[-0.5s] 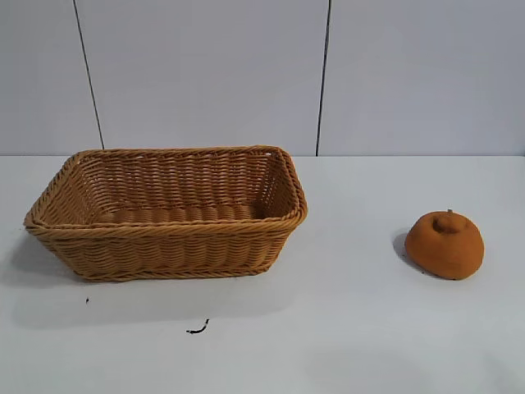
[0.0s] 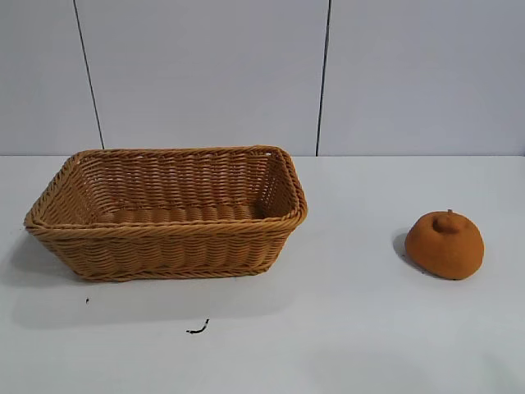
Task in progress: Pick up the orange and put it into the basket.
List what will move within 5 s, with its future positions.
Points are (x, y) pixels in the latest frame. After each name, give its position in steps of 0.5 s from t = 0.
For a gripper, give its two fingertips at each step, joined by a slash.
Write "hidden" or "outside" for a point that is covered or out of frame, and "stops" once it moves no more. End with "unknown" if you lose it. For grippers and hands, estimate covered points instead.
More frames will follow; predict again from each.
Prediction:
orange plush fruit: (445, 245) (445, 245) (445, 245) (445, 245) (452, 246) (457, 241) (384, 188) (293, 123) (217, 88) (194, 145) (170, 203)
black robot gripper: outside outside (418, 0)/(502, 62) (427, 119)/(512, 136) (410, 218)/(492, 226) (442, 242)/(482, 230) (379, 191)/(409, 174) (289, 127)/(320, 110) (216, 82)/(253, 66) (196, 97)/(252, 83) (176, 111)/(251, 100)

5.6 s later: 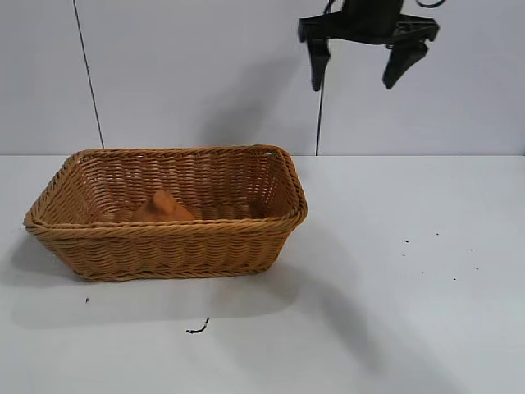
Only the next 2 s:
black robot gripper: (317, 90)/(388, 89) (412, 110)/(479, 114) (494, 195)/(523, 193) outside outside

